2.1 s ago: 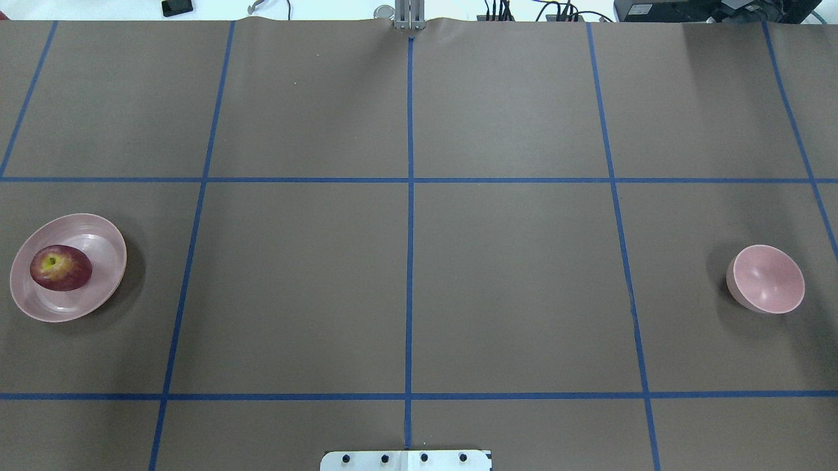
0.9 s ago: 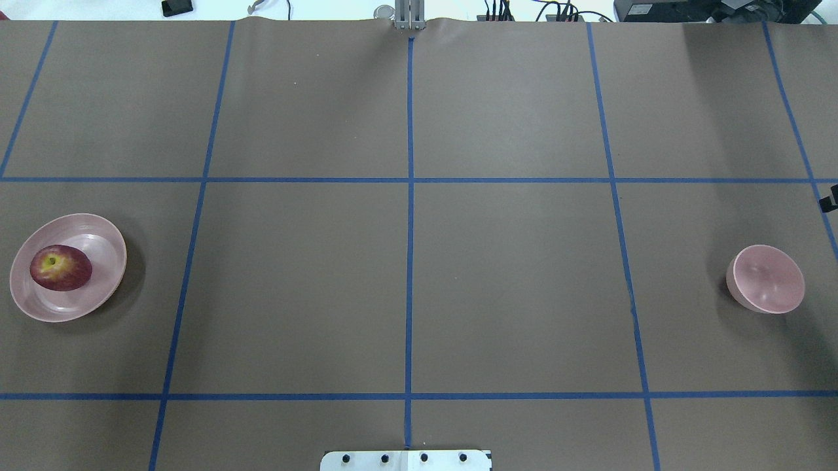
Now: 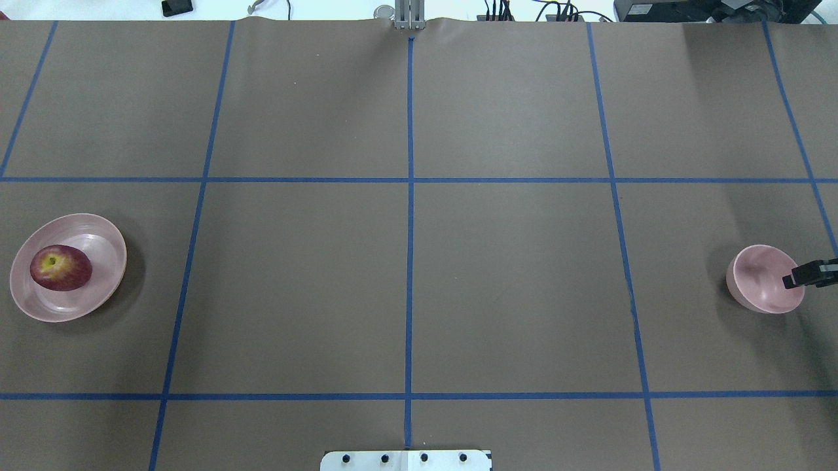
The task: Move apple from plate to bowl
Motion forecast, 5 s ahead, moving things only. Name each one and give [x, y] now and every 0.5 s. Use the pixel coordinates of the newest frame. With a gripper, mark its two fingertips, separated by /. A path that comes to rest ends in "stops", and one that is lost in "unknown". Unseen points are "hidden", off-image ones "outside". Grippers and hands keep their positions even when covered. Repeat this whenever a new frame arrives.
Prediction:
small pink bowl: [765, 279] [766, 283] [714, 245] [587, 215] [446, 224] [409, 242] stops
robot's right gripper: [774, 283]/[806, 281] [787, 286]/[790, 286] [737, 245]/[739, 245] [582, 218]/[583, 218] [467, 234]/[468, 235] [437, 253]/[439, 254] [433, 258]/[438, 260] [429, 213]/[462, 225] [539, 127]/[588, 140] [718, 128]/[765, 126] outside

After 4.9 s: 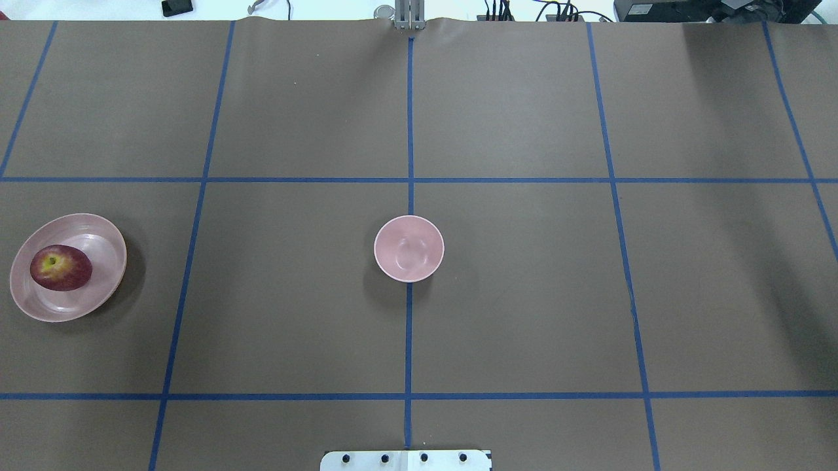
red apple: [60, 267] [60, 267] [60, 267] [60, 267] [60, 267] [64, 266] [92, 258] [217, 250] [343, 242] [390, 244] [407, 251]
robot's left gripper: outside outside/[22, 231] [27, 246]/[72, 261] [35, 257]/[80, 271] [51, 258]/[93, 273] [62, 258]/[97, 271] [92, 249]/[128, 259] [211, 239]/[252, 238] [337, 239]/[383, 234] [378, 239]/[421, 235] [388, 249]/[430, 245]
robot's right gripper: [830, 170]/outside outside outside stops

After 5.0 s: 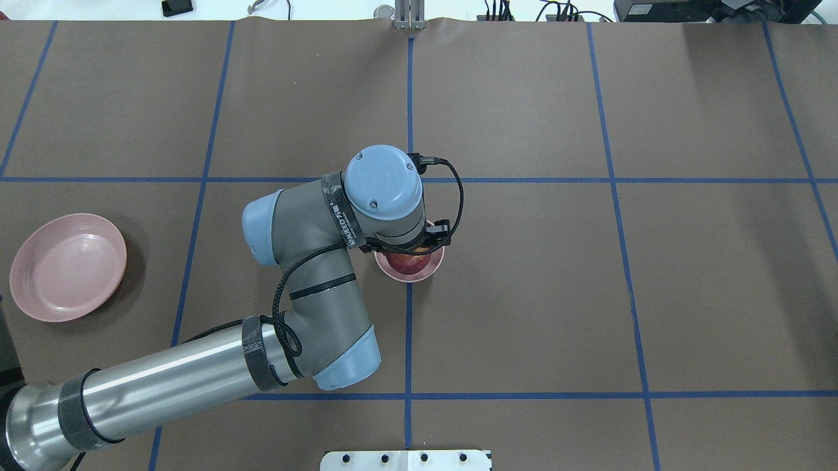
robot's left gripper: [388, 249]/[430, 245] [387, 248]/[436, 245] [388, 246]/[439, 244] [317, 235]/[370, 241] [99, 205]/[150, 228] outside outside outside outside outside outside

